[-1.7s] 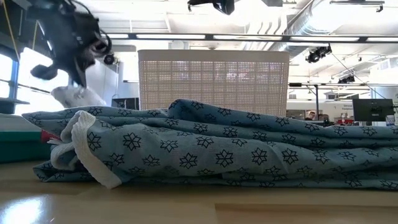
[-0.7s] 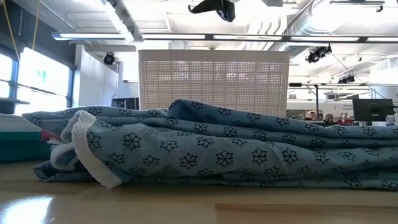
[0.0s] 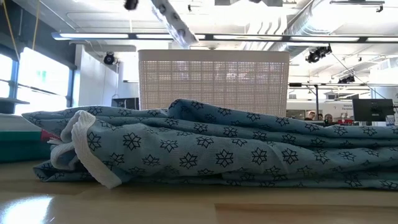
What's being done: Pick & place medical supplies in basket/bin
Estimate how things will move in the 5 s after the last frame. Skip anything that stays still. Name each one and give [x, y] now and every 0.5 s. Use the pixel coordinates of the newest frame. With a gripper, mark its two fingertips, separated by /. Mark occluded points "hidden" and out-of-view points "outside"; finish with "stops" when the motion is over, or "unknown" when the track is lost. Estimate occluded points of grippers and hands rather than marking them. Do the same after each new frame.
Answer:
robot's left gripper: outside [193, 35]/[193, 35] [204, 69]/[204, 68] [206, 86]/[207, 85] [200, 92]/[203, 89] [191, 94]/[198, 89] [189, 67]/[197, 59] [174, 15]/[181, 4] outside outside [157, 0]/outside
robot's right gripper: outside outside outside outside outside outside outside [212, 13]/[219, 25] [194, 29]/[201, 40] [196, 33]/[204, 41] [204, 82]/[212, 88]

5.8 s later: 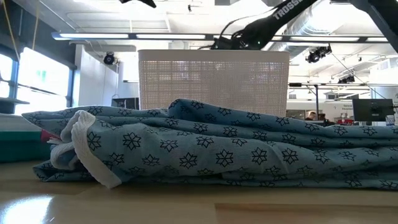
white mesh basket: [213, 93] [213, 93] [213, 93] [213, 93] [213, 93] [213, 93] [213, 93] [213, 93] [213, 92] [211, 90] [204, 89]
robot's left gripper: [155, 1]/outside [181, 8]/[187, 1] [208, 48]/[209, 48] [215, 85]/[218, 84] [220, 108]/[222, 107] [208, 124]/[209, 124] [191, 128]/[192, 128] [217, 101]/[218, 101] [244, 102]/[245, 101] [225, 122]/[226, 121] [201, 123]/[203, 123]
robot's right gripper: [206, 110]/[216, 115] [211, 30]/[219, 41] outside outside outside outside stops

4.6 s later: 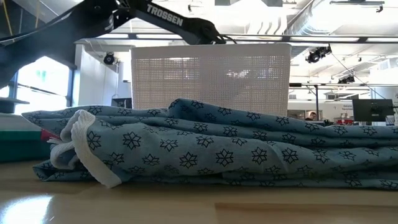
white mesh basket: [211, 90] [203, 89] [200, 88] [205, 88] [212, 88] [213, 90] stops
robot's left gripper: [220, 122]/[222, 121] [199, 123]/[201, 123] [217, 102]/[218, 101] [210, 99]/[212, 99] [204, 99]/[205, 99] [211, 98]/[213, 98] [217, 93]/[219, 92] [216, 54]/[217, 53] [178, 31]/[180, 30] [151, 17]/[152, 16] [106, 41]/[115, 34]

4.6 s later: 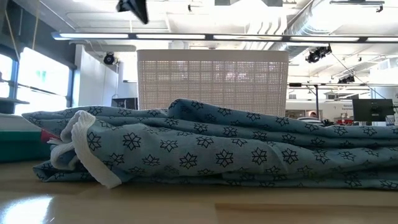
flat pink case: hidden hidden hidden hidden hidden hidden hidden hidden hidden [80, 78] [104, 40]
robot's left gripper: [144, 18]/[146, 17] [98, 52]/[107, 45] [91, 98]/[93, 96] [108, 110]/[106, 110] [111, 121]/[108, 123] [110, 133]/[106, 136] [100, 142]/[98, 143] [89, 134]/[91, 133] [78, 111]/[81, 110] [76, 77]/[79, 75] [103, 36]/[109, 35]
robot's right gripper: outside outside/[242, 1] outside/[242, 2] outside/[242, 2] outside/[242, 2] outside/[242, 2] outside/[243, 2] outside/[243, 4] stops

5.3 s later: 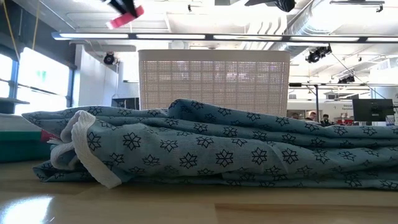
flat pink case: [126, 17] [161, 7] [181, 4] hidden hidden hidden hidden hidden hidden hidden hidden
robot's left gripper: [129, 14]/[136, 12] [165, 7]/[171, 3] [198, 10]/[206, 3] [210, 60]/[219, 56] [208, 87]/[216, 83] [212, 101]/[220, 96] [228, 92]/[235, 84] [230, 106]/[237, 100] [222, 108]/[234, 99] [210, 64]/[220, 57] [188, 33]/[196, 27]
robot's right gripper: outside/[244, 6] outside/[244, 4] outside outside outside outside/[251, 6] outside/[251, 6] outside/[250, 5] outside/[251, 6] [233, 0]/[239, 13] [214, 12]/[220, 23]

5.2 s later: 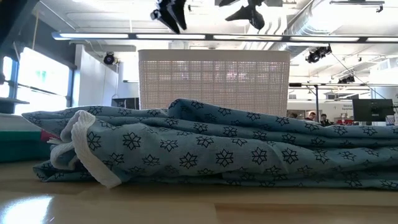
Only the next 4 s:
flat purple case: hidden hidden hidden hidden hidden hidden [246, 56] [223, 17] hidden
robot's left gripper: [177, 28]/[185, 24] [163, 16]/[170, 11] [160, 4]/outside outside outside stops
robot's right gripper: [219, 6]/[223, 19] [278, 6]/[282, 21] [310, 49]/[312, 64] [298, 102]/[304, 113] [304, 135]/[310, 138] [297, 143]/[304, 148] [245, 34]/[246, 41] [230, 34]/[232, 36] [245, 66]/[246, 69]

